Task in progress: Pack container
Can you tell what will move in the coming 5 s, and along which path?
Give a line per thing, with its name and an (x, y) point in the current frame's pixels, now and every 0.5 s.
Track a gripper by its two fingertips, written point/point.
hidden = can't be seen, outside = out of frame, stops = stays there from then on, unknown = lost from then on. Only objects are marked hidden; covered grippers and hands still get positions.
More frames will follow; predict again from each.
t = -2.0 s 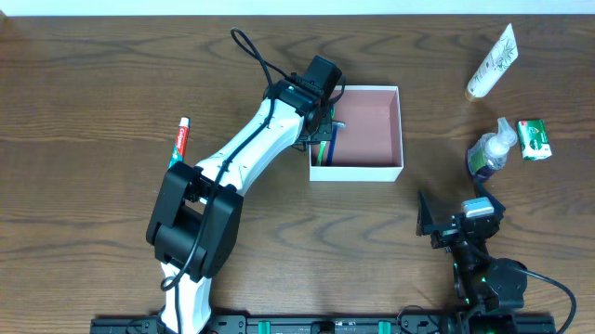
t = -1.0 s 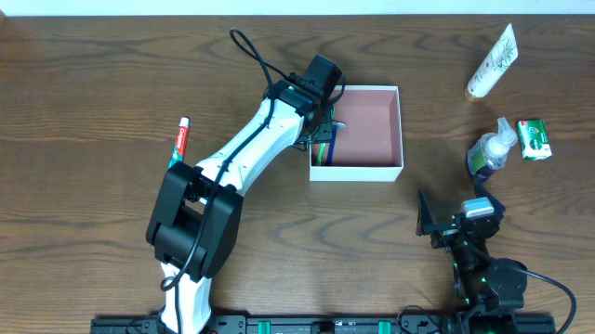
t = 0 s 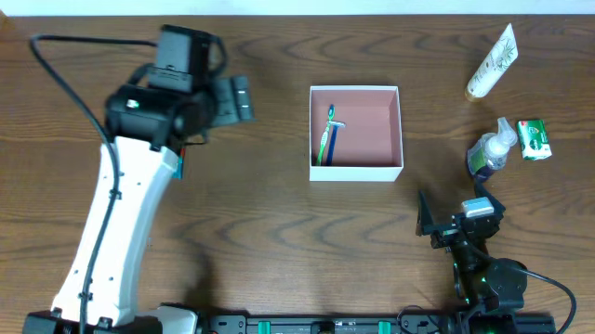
robot's left gripper: (190, 108)/(237, 98) (138, 112)/(185, 103) (154, 126)/(196, 124) (146, 136)/(187, 134) (154, 144)/(193, 143) (157, 146)/(195, 145) (159, 148)/(196, 147) (159, 148)/(196, 147) (161, 151)/(198, 150) (162, 153)/(199, 152) (171, 150)/(190, 150)

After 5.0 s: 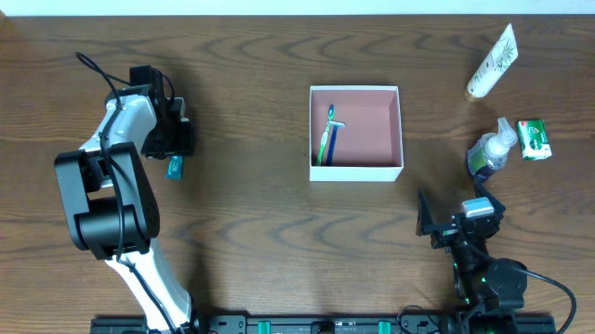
red and teal toothpaste tube: (178, 148) (184, 143) (232, 122) (304, 107) (330, 118) (335, 130) (341, 142) (347, 148) stops
robot's left gripper: (171, 150)/(190, 150) (179, 149)/(181, 148) (218, 104)/(221, 104) (317, 112)/(320, 113) (331, 114)/(335, 114) (332, 126)/(336, 126) (329, 128)/(335, 128) (339, 126)/(345, 127) (352, 130)/(358, 132) (358, 113)/(364, 116) (358, 115)/(363, 118)

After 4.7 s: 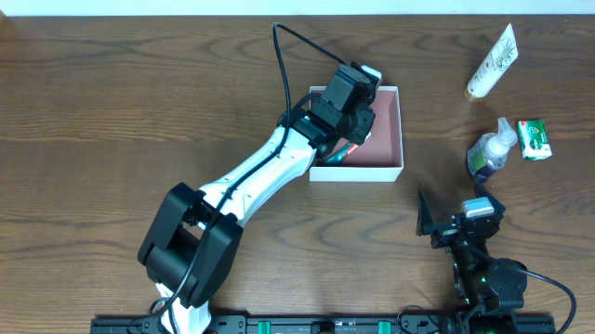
robot's left gripper: (359, 108)/(365, 111) (356, 121)/(361, 123) (356, 122)/(361, 124) (354, 128)/(359, 130) (352, 134)/(357, 136) (348, 131)/(353, 134) (348, 131)/(353, 133) (343, 128)/(348, 129) stops

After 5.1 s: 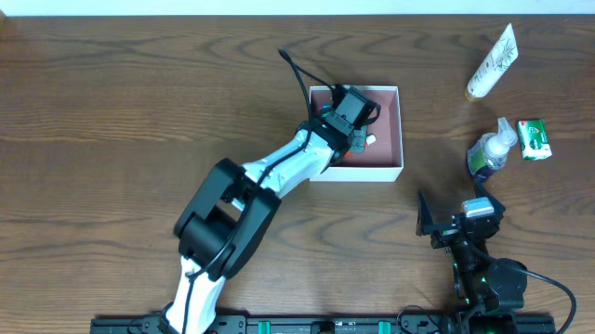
robot's left gripper: (346, 126)/(354, 127) (339, 85)/(366, 91) (225, 120)/(280, 123) (148, 160)/(206, 150) (99, 220)/(161, 202) (116, 267)/(170, 255) (129, 266)/(176, 250) stops
robot's right gripper: (421, 192)/(472, 181) (421, 192)/(472, 181) (421, 192)/(471, 181) (421, 193)/(471, 181) (421, 193)/(471, 181) (421, 193)/(471, 181) (421, 192)/(471, 181) (412, 197)/(468, 171) (449, 175)/(519, 148) (454, 127)/(515, 96) (476, 135)/(535, 126)

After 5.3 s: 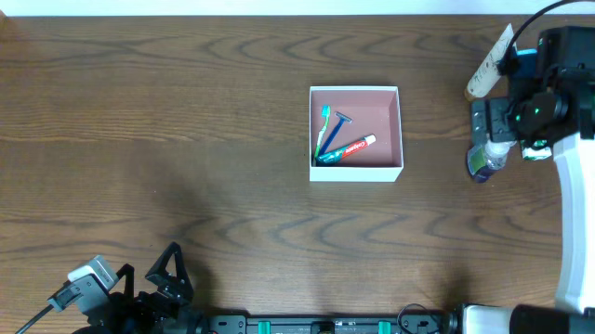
clear pump bottle with dark liquid: (490, 152) (490, 152) (490, 152) (490, 152) (488, 153) (488, 153) (484, 140) (452, 107) (405, 91) (386, 102) (371, 101)
robot's right gripper: (474, 124)/(531, 117) (480, 132)/(530, 129) (473, 139)/(515, 137) (482, 143)/(509, 141) (484, 144)/(507, 142) (490, 143)/(501, 143) (494, 130)/(505, 130) (467, 94)/(477, 95) (404, 70)/(416, 67) (385, 74)/(397, 71) (367, 82)/(380, 80)

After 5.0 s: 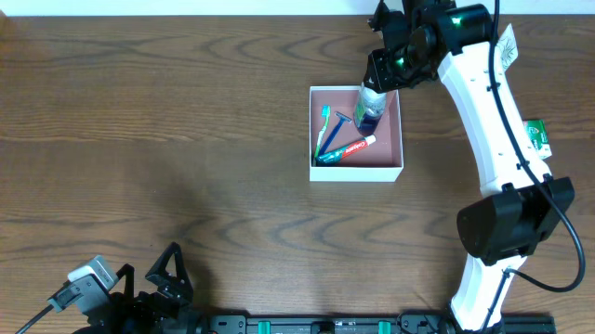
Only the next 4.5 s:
clear pump bottle with dark liquid: (371, 101) (378, 102) (380, 106) stops
robot's right gripper: (367, 82)/(380, 80) (371, 82)/(384, 79) (373, 88)/(385, 85) (374, 88)/(387, 85) (377, 86)/(390, 83) (377, 91)/(392, 88) (369, 93)/(404, 87) (380, 59)/(427, 53) (492, 26)/(553, 28) (497, 35)/(551, 33)

